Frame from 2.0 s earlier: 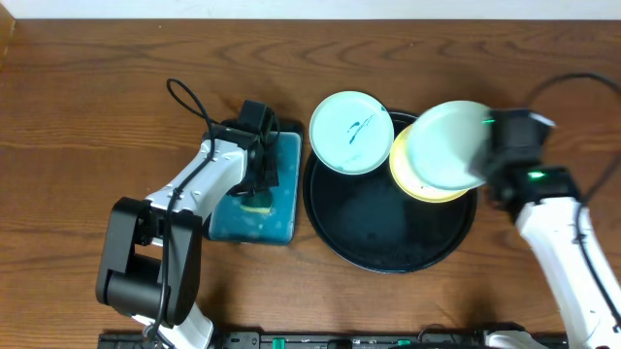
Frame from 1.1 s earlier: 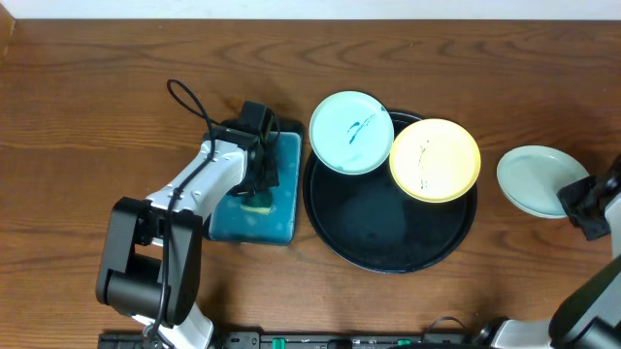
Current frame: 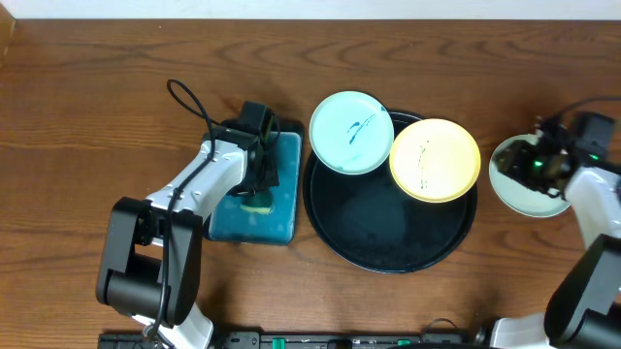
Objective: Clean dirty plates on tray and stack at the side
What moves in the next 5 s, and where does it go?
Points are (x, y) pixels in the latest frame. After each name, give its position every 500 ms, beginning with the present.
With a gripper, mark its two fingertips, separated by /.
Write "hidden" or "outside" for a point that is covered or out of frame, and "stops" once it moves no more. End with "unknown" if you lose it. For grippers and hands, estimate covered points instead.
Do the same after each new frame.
yellow plate: (435, 160) (427, 162) (423, 165) (410, 180) (390, 204) (384, 212) stops
green and yellow sponge: (256, 197) (256, 197) (256, 197) (256, 197) (257, 196) (259, 182) (260, 170) (259, 169) (255, 165) (258, 157) (258, 154)
robot's left gripper: (254, 186)/(256, 185) (254, 186)/(256, 185) (254, 186)/(256, 185) (254, 185)/(257, 184) (256, 184)/(259, 184) (256, 174)/(259, 174) (255, 164)/(258, 165) (255, 164)/(258, 165) (253, 162)/(255, 161) (255, 156)/(257, 155) (251, 153)/(253, 153)
robot's right gripper: (489, 157)/(504, 165) (463, 160)/(478, 165) (463, 169)/(463, 169) (457, 184)/(457, 184) (425, 205)/(425, 205) stops

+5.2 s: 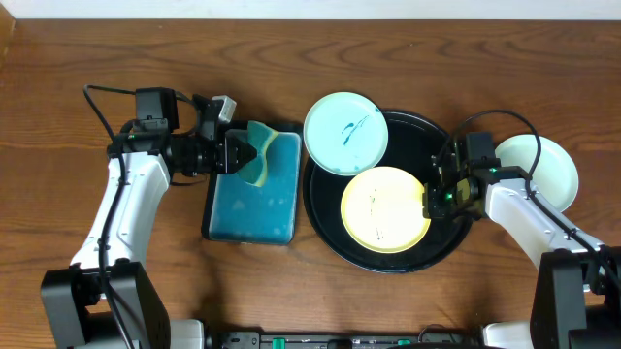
green and yellow sponge: (257, 153) (257, 153) (257, 153) (257, 153) (256, 154) (252, 160) (248, 165) (260, 168) (309, 184) (376, 193) (387, 206)
robot's left gripper: (251, 153)/(253, 153) (251, 153)/(253, 153) (251, 153)/(253, 153) (251, 154)/(253, 154) (251, 154)/(253, 154) (258, 160)/(260, 160) (241, 160)/(244, 159) (256, 162)/(259, 162) (309, 166)/(312, 167) (374, 186)/(377, 187) (391, 215)/(394, 216)

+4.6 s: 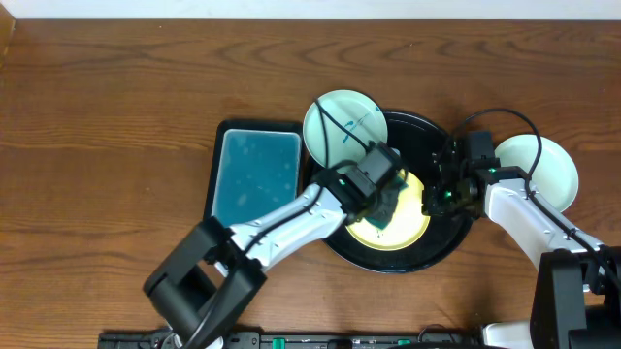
green and yellow sponge: (387, 204) (386, 207) (367, 199) (365, 197) (384, 214) (378, 203) (380, 199) (382, 198) (383, 200) (365, 196) (316, 173)
robot's left gripper: (382, 198)/(385, 199) (388, 213)/(391, 214) (356, 194)/(359, 194) (359, 192)/(362, 192) (382, 210)/(385, 211) (361, 197)/(363, 198) (361, 190)/(364, 191) (383, 186)/(386, 187) (380, 195)/(383, 196) (358, 192)/(361, 192) (335, 164)/(338, 165)

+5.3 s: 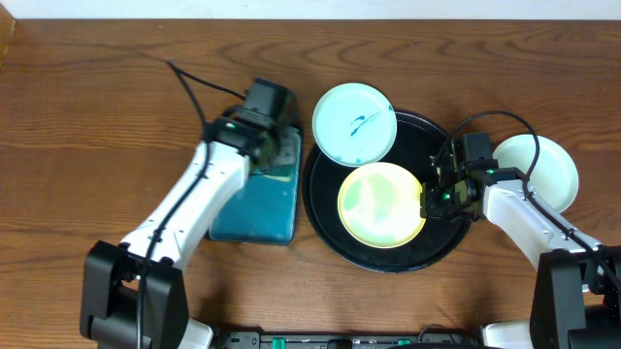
green and yellow sponge: (280, 156) (261, 170) (259, 187) (259, 185) (260, 169) (260, 177) (259, 185) (259, 191) stops
robot's left gripper: (274, 150)/(277, 150) (255, 166)/(258, 165) (256, 175)/(259, 175) (258, 172)/(261, 171) (257, 163)/(260, 163) (259, 177)/(261, 177) stops
robot's right gripper: (424, 208)/(424, 208) (424, 208)/(424, 208) (424, 208)/(424, 208) (424, 208)/(424, 208) (424, 208)/(424, 208) (424, 208)/(424, 208) (424, 208)/(424, 208) (424, 207)/(425, 207) (421, 209)/(421, 209) (413, 211)/(413, 211) (425, 193)/(425, 193)

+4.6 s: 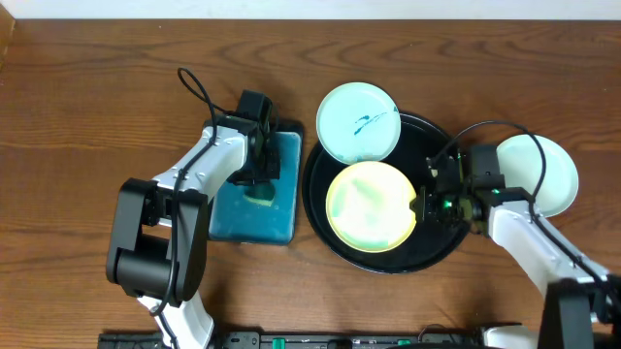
yellow plate: (372, 207) (389, 192) (420, 179) (440, 165) (434, 155) (432, 146) (435, 137) (439, 130) (441, 129) (462, 136) (502, 154)
robot's right gripper: (411, 206)/(411, 206) (431, 191)/(431, 191) (465, 177)/(465, 177) (488, 165)/(488, 165) (471, 148)/(471, 148) (451, 138)/(451, 138) (457, 112)/(457, 112) (455, 109)/(455, 109) (464, 111)/(464, 111) (506, 152)/(506, 152) (556, 182)/(556, 182)

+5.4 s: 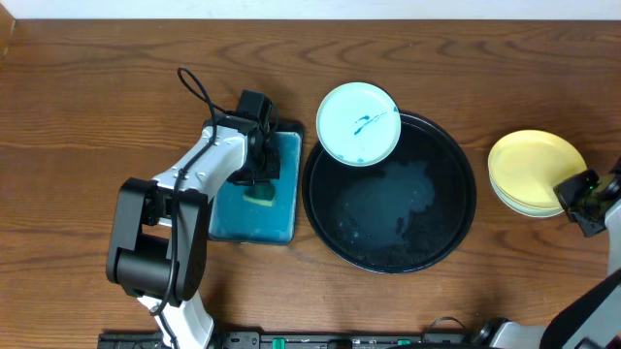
blue-stained pale green plate: (358, 124) (358, 124) (358, 124) (358, 124) (358, 124) (358, 124) (347, 136) (344, 163) (362, 184) (386, 188) (386, 189)
robot's right gripper: (568, 204)/(568, 204) (561, 202)/(567, 213) (540, 183)/(550, 200) (438, 155)/(454, 162) (389, 138)/(405, 143) (365, 161)/(378, 168) (369, 162)/(380, 168) (375, 175)/(375, 175) (412, 198)/(412, 198) (423, 194)/(447, 197) (413, 220)/(426, 224)

